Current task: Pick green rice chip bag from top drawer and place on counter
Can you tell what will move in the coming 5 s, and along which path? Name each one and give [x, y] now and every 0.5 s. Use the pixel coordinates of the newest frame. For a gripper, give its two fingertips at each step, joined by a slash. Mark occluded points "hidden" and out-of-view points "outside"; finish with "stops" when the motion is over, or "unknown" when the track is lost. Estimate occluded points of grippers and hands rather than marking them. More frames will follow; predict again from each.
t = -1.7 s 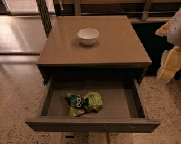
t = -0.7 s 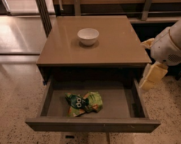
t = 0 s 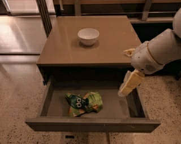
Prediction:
robot gripper: [123, 52]/[119, 95] [114, 63]/[109, 101] [107, 68]/[100, 102] [101, 71]/[93, 102] [97, 73]/[89, 103] [96, 76]/[87, 105] [94, 78]/[85, 106] [95, 81]/[86, 107] [94, 85]/[87, 105] [93, 88]/[87, 102] [92, 90]/[88, 99]

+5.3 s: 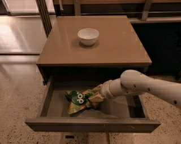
green rice chip bag: [83, 101] [84, 102] [86, 100] [90, 95] [92, 89] [95, 80] [101, 63] [107, 49] [112, 42] [116, 38] [119, 43]
robot gripper: [92, 90]/[88, 99] [93, 90]/[89, 98] [96, 89]/[93, 96] [100, 83]/[97, 90] [102, 76]/[100, 83] [105, 67]/[103, 73] [111, 49]/[109, 55] [117, 36]/[115, 41] [121, 28]/[118, 33] [124, 24]/[122, 29] [127, 29]/[124, 34]

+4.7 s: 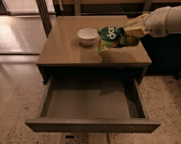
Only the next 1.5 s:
green rice chip bag: [118, 38] [120, 45] [119, 48] [120, 48]
robot gripper: [126, 24]/[124, 29] [127, 31]/[125, 36] [126, 34]/[124, 38] [126, 34]/[124, 38]

